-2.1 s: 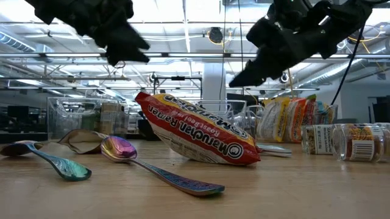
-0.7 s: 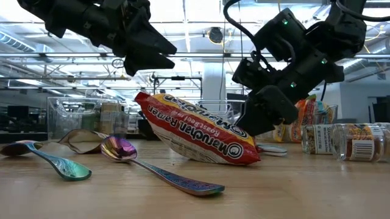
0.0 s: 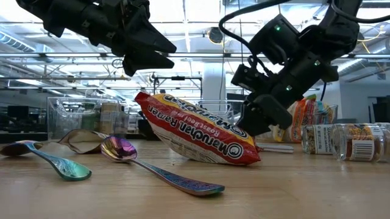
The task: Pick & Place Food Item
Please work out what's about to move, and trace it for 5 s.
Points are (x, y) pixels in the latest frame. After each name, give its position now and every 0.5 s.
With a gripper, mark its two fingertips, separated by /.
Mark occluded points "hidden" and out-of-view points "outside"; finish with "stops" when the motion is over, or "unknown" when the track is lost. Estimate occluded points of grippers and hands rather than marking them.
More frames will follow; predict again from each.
silver fork: (258, 146) (257, 139) (257, 140) (254, 135) (252, 129) (263, 144) (263, 144) (263, 144) (253, 134) (243, 99) (242, 66)
silver fork: (257, 149) (249, 147) (249, 147) (251, 146) (258, 146) stops
clear plastic bin: (205, 120) (204, 120) (204, 120) (204, 120) (209, 120) (216, 120) (212, 120) (209, 120) (209, 120) (214, 120) (216, 120)
robot's left gripper: (174, 65)/(176, 50) (174, 66)/(176, 52) (173, 69)/(175, 55) (172, 70)/(175, 56) (173, 68)/(176, 55) (173, 68)/(176, 57) (173, 68)/(176, 57) (173, 69)/(176, 58) (173, 69)/(176, 58) (175, 66)/(177, 57) (175, 44)/(177, 34)
robot's right gripper: (236, 148)/(236, 147) (236, 149)/(236, 146) (242, 153)/(242, 152) (233, 137)/(233, 137) (230, 100)/(230, 100) (232, 104)/(232, 104) (230, 116)/(230, 115) (230, 140)/(229, 138) (230, 140)/(230, 140) (228, 96)/(228, 96) (239, 57)/(239, 57)

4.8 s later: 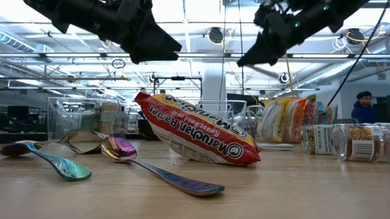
silver fork: (247, 66) (235, 66) (213, 61) (194, 61) (200, 76) (201, 88) (202, 100) (204, 108) hidden hidden hidden
robot's left gripper: (179, 56)/(181, 47) (155, 41)/(158, 34) (148, 45)/(153, 40) (156, 54)/(161, 49) (152, 63)/(157, 60) (148, 69)/(152, 67) (147, 74)/(147, 71) (147, 74)/(147, 70) stops
robot's right gripper: (237, 63)/(237, 64) (237, 65)/(237, 66) (202, 64)/(203, 64) (190, 54)/(190, 54) (205, 69)/(206, 69) (196, 74)/(197, 74) (197, 101)/(198, 101) (206, 109)/(206, 109) (209, 120)/(210, 120) (209, 131)/(210, 131) (208, 130)/(211, 130)

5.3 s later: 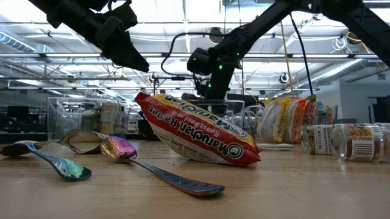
silver fork: (257, 146) (257, 146) (257, 146) (257, 146) (256, 146) (255, 146) (254, 145) (245, 119) (229, 74) (214, 29) (215, 24)
robot's left gripper: (149, 71)/(149, 68) (149, 72)/(148, 71) (154, 71)/(153, 69) (173, 86)/(171, 81) (187, 55)/(186, 42) (185, 43)/(188, 29) (193, 57)/(197, 42) (197, 34)/(201, 18) outside outside (192, 4)/outside
robot's right gripper: (204, 126)/(210, 126) (195, 83)/(200, 85) (200, 62)/(204, 64) (220, 96)/(221, 97) (249, 124)/(243, 123) (257, 137)/(249, 134) (254, 147)/(250, 146) (244, 132)/(243, 132) (235, 68)/(235, 68) (220, 36)/(220, 36) (214, 13)/(214, 14)

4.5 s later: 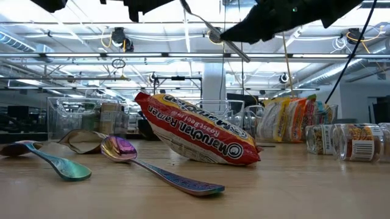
silver fork: (214, 29) (215, 24) (216, 18) (217, 14) (218, 15) (218, 21) (209, 33) (195, 40) (208, 55) (219, 83) (221, 107)
robot's left gripper: outside (192, 4)/outside (219, 2)/outside (220, 5)/outside (220, 4)/(221, 2) (218, 6)/(219, 4) (211, 33)/(212, 32) (199, 43)/(200, 42) (213, 50)/(215, 49) (221, 85)/(223, 84) (214, 102)/(216, 101)
robot's right gripper: (220, 36)/(220, 36) (214, 13)/(214, 14) (214, 13)/(214, 13) (214, 11)/(214, 12) (214, 11)/(214, 12) (216, 22)/(216, 26) (238, 38)/(240, 40) (263, 54)/(260, 57) (284, 35)/(273, 45) (312, 46)/(292, 58) (330, 55)/(305, 69)

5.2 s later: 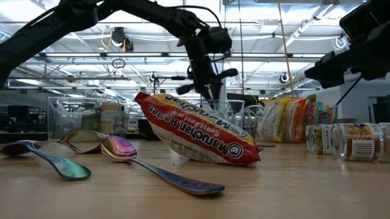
silver fork: (221, 114) (221, 123) (221, 125) hidden hidden hidden hidden hidden hidden hidden hidden
robot's left gripper: (214, 109)/(216, 108) (214, 119)/(216, 119) (212, 122)/(214, 121) (212, 121)/(217, 119) (214, 112)/(221, 108) (240, 22)/(247, 14) outside (275, 45)/(284, 37) (213, 40)/(214, 32) (149, 31)/(145, 20) (159, 30)/(161, 22)
robot's right gripper: (326, 56)/(304, 70) (324, 59)/(302, 71) (323, 59)/(302, 70) (324, 60)/(302, 72) (324, 61)/(302, 72) (309, 56)/(292, 64) (306, 51)/(291, 62) (306, 51)/(290, 61) (301, 54)/(287, 62) (281, 64)/(276, 69) (272, 59)/(271, 63)

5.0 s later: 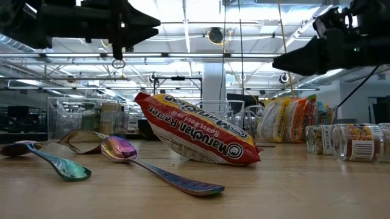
black utensil: (245, 144) (245, 144) (245, 144) (245, 144) (245, 144) (245, 144) (246, 144) (247, 145) (240, 138) (211, 103) (190, 58)
clear plastic bin: (214, 120) (214, 120) (214, 120) (214, 120) (213, 120) (210, 120) (208, 120) (208, 120) (208, 120) (204, 120) (204, 120)
robot's left gripper: (159, 30)/(161, 22) (160, 28)/(162, 19) (161, 33)/(163, 24) (162, 45)/(164, 39) (161, 51)/(164, 46) (161, 57)/(164, 52) (161, 57)/(164, 52) (161, 57)/(164, 52) (161, 58)/(163, 52) (161, 59)/(163, 53) (158, 71)/(160, 67)
robot's right gripper: (272, 59)/(271, 63) (271, 53)/(271, 59) (271, 51)/(271, 60) (266, 67)/(264, 75) (239, 125)/(237, 122) (236, 141)/(235, 138) (239, 146)/(238, 145) (238, 145)/(238, 145) (230, 138)/(230, 138) (204, 101)/(204, 101) (183, 47)/(183, 47)

